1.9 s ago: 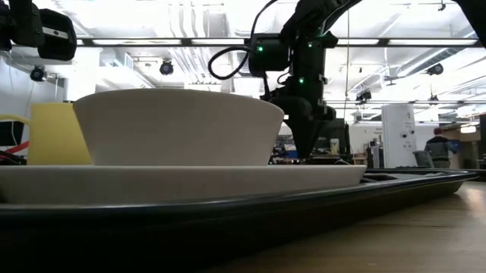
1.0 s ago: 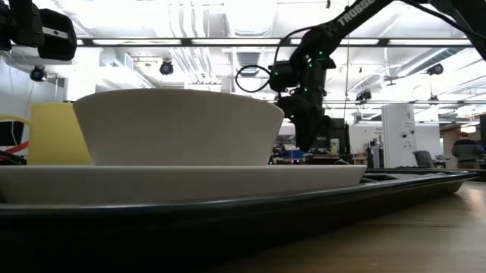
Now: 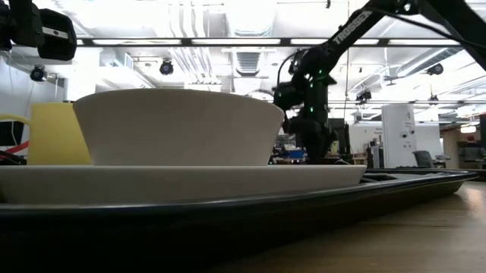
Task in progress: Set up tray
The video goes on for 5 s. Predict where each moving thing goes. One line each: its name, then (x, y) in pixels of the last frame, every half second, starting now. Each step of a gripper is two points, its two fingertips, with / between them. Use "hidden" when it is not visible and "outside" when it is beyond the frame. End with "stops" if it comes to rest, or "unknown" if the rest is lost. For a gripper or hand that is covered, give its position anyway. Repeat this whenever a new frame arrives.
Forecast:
grey plastic utensil: hidden hidden hidden (330, 149) (340, 143) (356, 146) (366, 161) (374, 167) hidden hidden hidden
robot's right gripper: (313, 166)/(317, 167) (319, 181)/(322, 180) (321, 178)/(321, 178) (322, 151)/(323, 151) (323, 138)/(324, 138) (345, 150)/(345, 150) (351, 165)/(351, 165) (361, 175)/(361, 175) (360, 183)/(360, 183) (359, 183)/(360, 183) (356, 172)/(364, 172)

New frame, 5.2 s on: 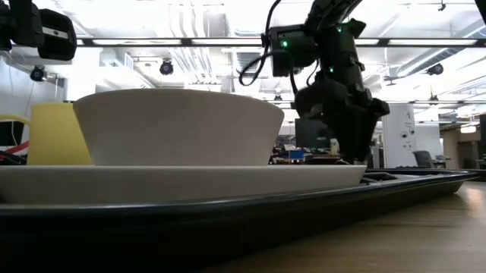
teal-handled utensil: hidden hidden hidden hidden hidden hidden (312, 161) (320, 141) (335, 139) (341, 162) (353, 175)
robot's right gripper: (354, 161)/(363, 161) (321, 145)/(327, 146) (317, 161)/(321, 161) (322, 181)/(324, 180) (320, 179)/(322, 179) (319, 181)/(321, 181) (319, 163)/(321, 163) (329, 143)/(331, 143) (353, 135)/(357, 136) (366, 169)/(369, 169) (370, 189)/(377, 190)

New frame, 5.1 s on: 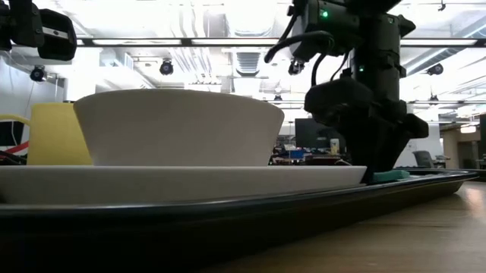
grey plastic knife: hidden hidden hidden hidden hidden hidden hidden hidden (337, 156) (349, 152) (371, 159)
robot's right gripper: (368, 188)/(378, 189) (370, 167)/(379, 167) (357, 144)/(364, 142) (347, 149)/(353, 150) (341, 164)/(346, 164) (345, 184)/(351, 183) (342, 180)/(346, 179) (351, 177)/(351, 177) (340, 156)/(341, 156) (354, 151)/(356, 151) (387, 160)/(388, 159)

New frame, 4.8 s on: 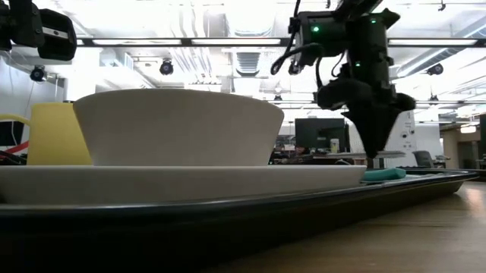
grey plastic knife: (366, 155) (379, 166) (391, 177) stops
robot's right gripper: (373, 156)/(374, 156) (392, 160)/(393, 160) (401, 183)/(402, 183) (398, 180)/(400, 180) (397, 180)/(398, 180) (396, 180)/(397, 180) (395, 181)/(398, 180) (393, 181)/(398, 180) (392, 181)/(400, 179) (378, 158)/(386, 158) (365, 148)/(373, 149)

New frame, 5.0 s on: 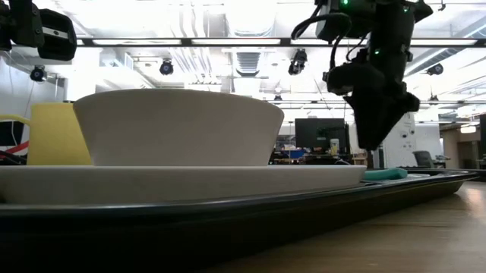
robot's right gripper: (365, 148)/(373, 149) (298, 86)/(291, 90) (334, 26)/(327, 32) (365, 4)/(357, 12) outside/(381, 1) (393, 21)/(385, 28) (393, 57)/(384, 61) (394, 70)/(384, 73) stops

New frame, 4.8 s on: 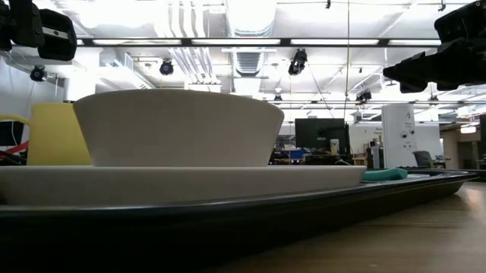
robot's right gripper: (394, 70)/(384, 73) (393, 70)/(384, 73) (380, 79)/(374, 79) stops

